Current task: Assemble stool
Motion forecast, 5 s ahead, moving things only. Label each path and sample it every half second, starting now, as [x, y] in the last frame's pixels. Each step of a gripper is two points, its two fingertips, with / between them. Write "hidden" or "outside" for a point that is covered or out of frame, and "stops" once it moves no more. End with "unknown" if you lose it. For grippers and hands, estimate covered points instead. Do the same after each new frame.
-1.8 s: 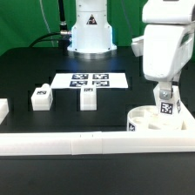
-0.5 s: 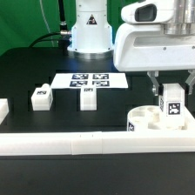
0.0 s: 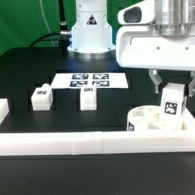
white stool leg: [173, 106] [174, 106] [176, 106] [178, 106] [178, 106] [176, 105] stops
round white stool seat: [155, 122] [155, 122] [154, 122] [154, 122] [154, 121] [153, 118] [153, 120] stops
gripper: [165, 94]/[184, 95] [167, 93]/[185, 96] [171, 93]/[184, 97] [177, 93]/[184, 98] [182, 92]/[181, 99] [184, 93]/[175, 99] [187, 91]/[173, 101] [172, 77]/[158, 85] [157, 80]/[148, 87] [130, 82]/[122, 87] [121, 84]/[131, 88]

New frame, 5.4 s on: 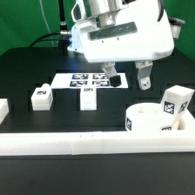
white stool leg: [88, 97] [88, 97] [88, 97] [88, 97] [88, 97] [88, 97] [88, 97] [88, 97] [88, 97] [89, 92] [91, 85]
gripper: [117, 87]/[140, 88] [108, 92]/[146, 90] [103, 94]/[142, 90] [60, 100]/[96, 98] [64, 100]/[99, 96] [66, 91]/[99, 91] [67, 91]/[99, 91] [68, 91]/[98, 91] [72, 97]/[101, 97] [75, 101]/[100, 102] [82, 101]/[97, 101]

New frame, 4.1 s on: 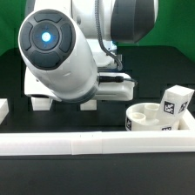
white stool leg: [88, 97] [90, 90] [91, 83] [93, 77] [93, 84] [102, 81] [112, 79] [121, 80] [129, 84] [134, 88] [138, 92]
gripper: [72, 98]/[101, 99] [79, 102]/[98, 102] [83, 100]/[98, 100] [85, 79]/[102, 80] [85, 86]/[102, 86] [91, 85]/[109, 86] [102, 81]/[120, 82] [106, 77]/[125, 77] [119, 79]/[139, 78] [130, 83]/[150, 83] [132, 88]/[152, 88]

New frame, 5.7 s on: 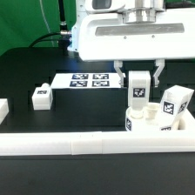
white stool leg: [174, 105] [175, 105] [173, 105] [172, 106] [173, 106] [174, 106] [175, 106] [175, 106] [174, 106] [175, 106] [174, 102]
white stool leg: [139, 93] [141, 94] [138, 99] [136, 102] [137, 103] [139, 103] [140, 104] [140, 104] [138, 104] [137, 104] [141, 103]
gripper: [129, 87]/[149, 87] [131, 89]/[151, 89] [129, 93]/[149, 92] [127, 97]/[147, 97] [121, 96]/[152, 96] [119, 87]/[157, 87] [120, 91]/[158, 90] [119, 90]/[157, 90] [128, 91]/[147, 91] [129, 90]/[148, 91] [135, 88]/[151, 92]

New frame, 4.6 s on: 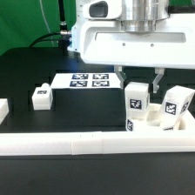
white stool leg: [176, 106] [174, 100] [172, 95] [170, 91] [162, 90] [152, 89] [146, 90] [144, 90] stops
white stool leg: [137, 104] [142, 103] [147, 102] [152, 101] [156, 99] [160, 97] [164, 97] [165, 97] stops
round white stool seat: [153, 121] [152, 119] [151, 117] [151, 115] [150, 114] [150, 114] [150, 115] stops
gripper: [130, 90]/[149, 92] [138, 88]/[152, 92] [147, 87]/[155, 92] [155, 87]/[155, 93] [164, 86]/[158, 93] [168, 86]/[160, 92] [174, 84]/[166, 91] [175, 76]/[167, 86] [174, 70]/[174, 78] [161, 70]/[186, 77] [153, 74]/[187, 76]

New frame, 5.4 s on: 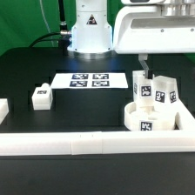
white stool leg: [144, 90] [144, 90] [144, 90] [144, 90] [144, 90] [144, 90] [144, 90] [147, 89] [149, 88] stops
white stool leg: [165, 96] [165, 96] [165, 96] [165, 96] [165, 96] [165, 97] [165, 97] [167, 97] [169, 97] [171, 97] [173, 98]
gripper: [153, 79]/[192, 79] [150, 81]/[186, 79] [154, 86]/[188, 84] [154, 88]/[187, 85] [156, 90]/[182, 85] [160, 90]/[176, 87] [160, 89]/[176, 88] [161, 87]/[180, 89] [161, 86]/[177, 90] [163, 87]/[174, 91] [167, 87]/[170, 91]

